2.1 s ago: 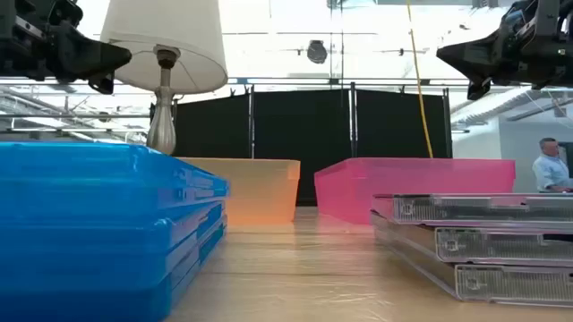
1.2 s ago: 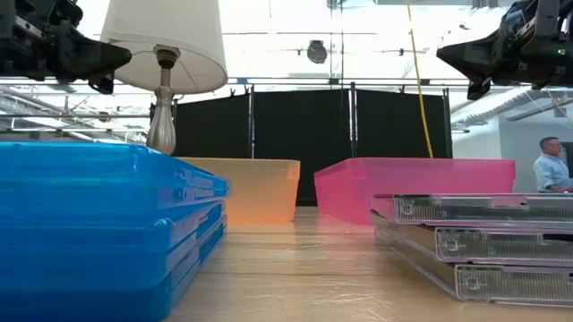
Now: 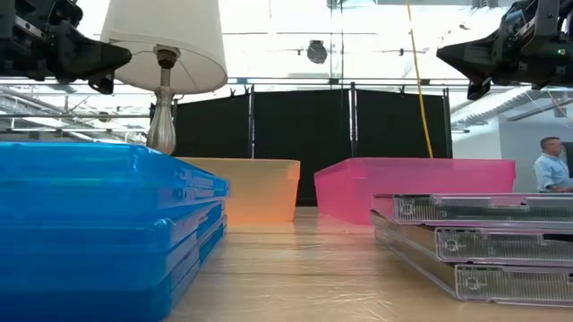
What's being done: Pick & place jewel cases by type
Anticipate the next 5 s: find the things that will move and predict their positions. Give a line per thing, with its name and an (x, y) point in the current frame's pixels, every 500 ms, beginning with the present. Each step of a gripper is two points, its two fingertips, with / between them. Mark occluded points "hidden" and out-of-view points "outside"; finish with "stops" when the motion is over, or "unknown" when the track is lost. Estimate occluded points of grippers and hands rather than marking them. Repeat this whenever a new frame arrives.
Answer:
left gripper: (131, 55)/(129, 57) (131, 55)/(129, 57) (131, 55)/(129, 57) (131, 55)/(129, 57) (131, 55)/(129, 57) (136, 48)/(134, 51) (142, 39)/(140, 42) (163, 27)/(161, 30) (242, 0)/(238, 0) (347, 15)/(342, 18) (378, 97)/(372, 98)
right gripper: (437, 52)/(439, 55) (437, 52)/(439, 55) (437, 52)/(439, 55) (437, 52)/(439, 55) (437, 52)/(439, 55) (439, 49)/(441, 52) (441, 46)/(443, 49) (452, 37)/(454, 41) (498, 9)/(500, 13) outside outside

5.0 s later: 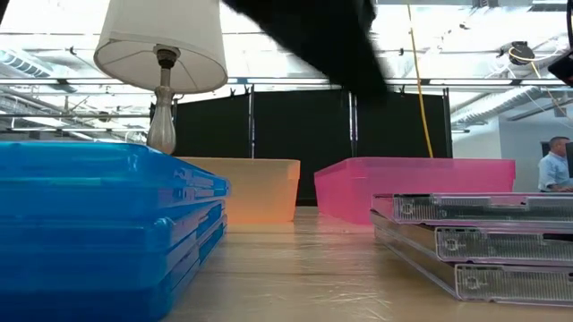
clear CD jewel case: (479, 208) (479, 208) (483, 208) (499, 208) (508, 208) (508, 208) (508, 208) (515, 208) (524, 208) (534, 208) (535, 208)
left gripper: (378, 97)/(372, 98) (362, 193)/(356, 194) (371, 216)/(365, 216) (385, 208)/(379, 208) (406, 190)/(400, 191) (412, 178)/(406, 179) (405, 168)/(399, 168) (414, 143)/(408, 144) (426, 116)/(420, 116) (439, 88)/(433, 88) (482, 114)/(475, 115)

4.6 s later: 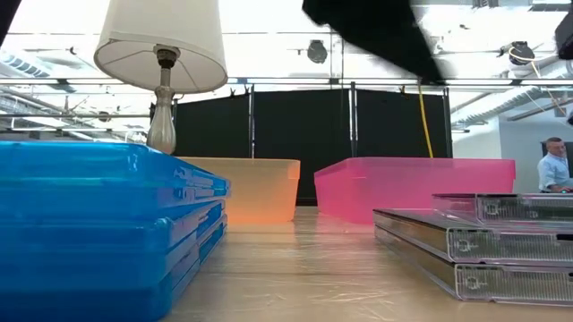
clear CD jewel case: (535, 208) (535, 208) (535, 208) (535, 208) (536, 208) (537, 203) (533, 187) (511, 158) (468, 118) (425, 79) (403, 105)
left gripper: (441, 82)/(435, 82) (492, 122)/(485, 123) (544, 162)/(534, 163) (569, 192)/(565, 193) (571, 201)/(571, 201) (571, 198)/(571, 198) outside outside outside outside outside
right gripper: outside outside outside outside outside outside outside (555, 122)/(556, 137) (509, 81)/(512, 88) (464, 40)/(469, 38) (438, 71)/(445, 68)

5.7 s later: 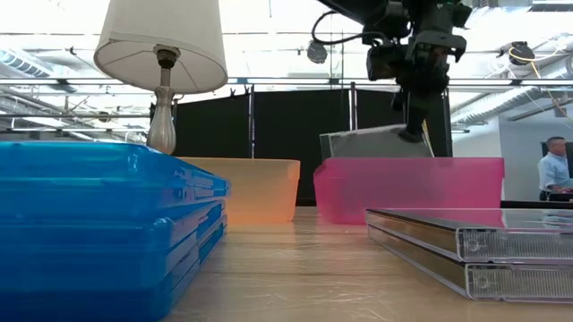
left gripper: (387, 24)/(381, 26) (388, 26)/(382, 28) (390, 27)/(383, 29) (388, 30)/(381, 31) (388, 30)/(381, 32) (360, 68)/(353, 70) (335, 169)/(324, 172) outside outside (0, 103)/(0, 103) (0, 130)/(0, 130)
right gripper: (408, 138)/(417, 136) (416, 158)/(427, 156) (423, 178)/(437, 176) (422, 94)/(419, 79) outside (551, 18)/(543, 13) outside outside (407, 0)/(412, 0) (359, 0)/(363, 0) (309, 0)/(313, 0)

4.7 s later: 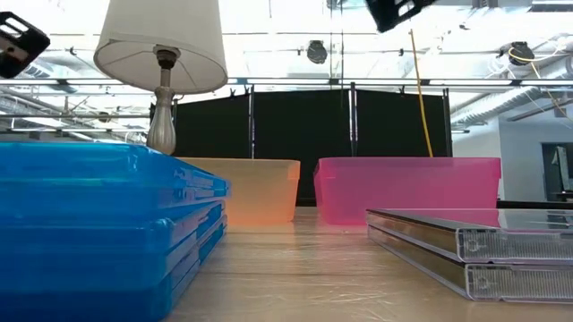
blue translucent plastic case: (97, 182) (97, 182) (98, 182) (102, 181) (110, 180) (115, 178) stops
left gripper: (0, 103)/(0, 103) (0, 148)/(0, 148) (0, 170)/(0, 170) (8, 177)/(10, 177) (31, 177)/(36, 177) (21, 121)/(25, 120) (0, 83)/(1, 82) (0, 108)/(0, 108) (0, 112)/(0, 112) (0, 140)/(0, 140) (5, 167)/(6, 167)
right gripper: (327, 0)/(331, 0) (297, 0)/(301, 0) (275, 4)/(280, 14) (284, 3)/(290, 14) (286, 3)/(293, 15) (300, 1)/(305, 16) (314, 16)/(316, 46) (310, 59)/(317, 107) (300, 101)/(315, 149) (297, 119)/(313, 166) (301, 124)/(315, 170)

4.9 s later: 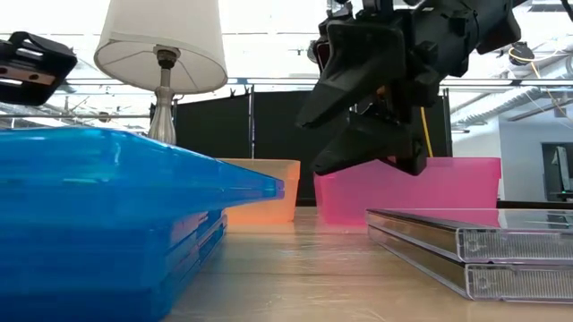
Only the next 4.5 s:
clear CD jewel case: (489, 233) (489, 233) (489, 233) (489, 233) (489, 233) (489, 233) (443, 250) (447, 248) stops
clear CD jewel case: (493, 264) (493, 264) (493, 264) (493, 264) (493, 264) (493, 264) (524, 278) stops
blue translucent plastic case: (116, 178) (133, 177) (136, 178) (136, 178) (136, 178) (139, 180) (157, 189) (156, 185) (151, 181) (133, 174)
left gripper: (0, 165)/(0, 165) (27, 174)/(31, 174) (3, 159)/(7, 159) (1, 135)/(3, 135) (0, 116)/(0, 116) (0, 121)/(0, 121) (0, 165)/(0, 165) outside outside outside
right gripper: (299, 124)/(314, 170) (309, 122)/(321, 171) (322, 137)/(334, 184) (328, 146)/(341, 191) (333, 155)/(348, 198) (321, 176)/(336, 216) (295, 186)/(310, 229) (291, 177)/(307, 218) (288, 170)/(304, 210) (285, 170)/(303, 211)

